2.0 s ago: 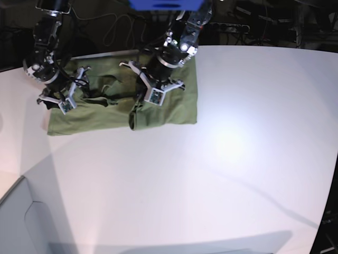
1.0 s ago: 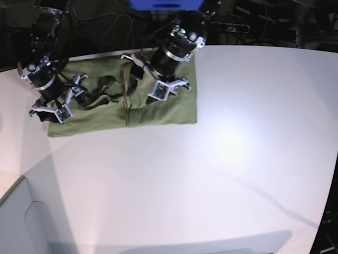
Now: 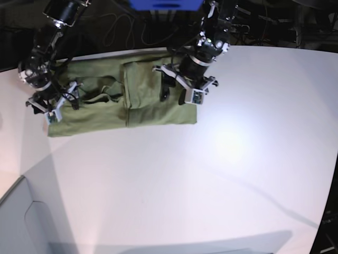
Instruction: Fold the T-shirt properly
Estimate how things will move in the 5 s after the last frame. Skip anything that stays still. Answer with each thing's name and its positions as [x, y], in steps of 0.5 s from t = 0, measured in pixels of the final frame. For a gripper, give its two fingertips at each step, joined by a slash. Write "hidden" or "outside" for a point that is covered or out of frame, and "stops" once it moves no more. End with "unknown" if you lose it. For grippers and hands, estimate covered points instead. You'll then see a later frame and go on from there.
olive green T-shirt: [125, 93] [125, 93] [125, 93] [125, 94] [123, 95] [125, 94] [141, 92] [149, 91] stops
robot's left gripper: [189, 104]/[173, 102] [189, 105]/[173, 102] [190, 103]/[175, 100] [192, 101]/[176, 98] [211, 104]/[195, 102] [210, 104]/[195, 103] [210, 105]/[195, 104] [210, 105]/[195, 104] [210, 105]/[195, 104] [210, 105]/[195, 104] [231, 98]/[215, 98]
robot's right gripper: [72, 113]/[53, 118] [64, 101]/[45, 105] [62, 104]/[44, 106] [62, 105]/[58, 106] [53, 108]/[51, 108] [65, 117]/[64, 118] [137, 110]/[136, 111] [153, 103]/[152, 104] [160, 100]/[159, 101] [164, 102]/[148, 121] [146, 119]/[130, 135]

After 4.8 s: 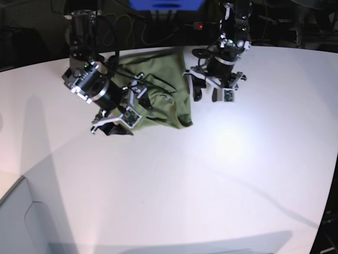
robot's left gripper: [221, 102]/[205, 101] [239, 96]/[223, 97] [240, 98]/[225, 99] [265, 103]/[250, 106] [267, 102]/[252, 105] [209, 102]/[187, 103] [199, 90]/[178, 90] [213, 90]/[192, 92] [196, 90]/[177, 92] [201, 89]/[181, 91] [190, 94]/[186, 94]
robot's right gripper: [147, 119]/[129, 136] [140, 119]/[138, 122] [151, 96]/[150, 97] [170, 67]/[170, 68] [170, 62]/[159, 82] [126, 101]/[108, 116] [121, 102]/[104, 117] [122, 101]/[105, 116] [123, 98]/[105, 113] [123, 96]/[105, 111] [118, 98]/[100, 112]

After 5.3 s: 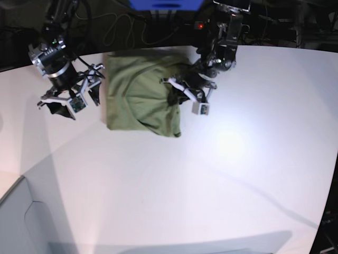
olive green T-shirt: [145, 92] [129, 101] [125, 104] [123, 96] [121, 92] stops
robot's left gripper: [184, 101]/[182, 101] [153, 131]/[152, 129] [129, 140]/[128, 138] [134, 159]/[123, 129] [179, 199]/[155, 173] [302, 144]/[270, 145] [317, 107]/[286, 113] [308, 56]/[280, 58] [279, 21]/[270, 22] outside/[251, 0] [239, 6]/[238, 6]
robot's right gripper: [94, 109]/[74, 120] [86, 107]/[66, 116] [81, 104]/[60, 112] [80, 103]/[59, 111] [82, 93]/[62, 101] [86, 88]/[86, 88] [79, 89]/[79, 90] [58, 42]/[57, 42] [82, 19]/[81, 20] [103, 18]/[103, 18] [107, 21]/[107, 21]

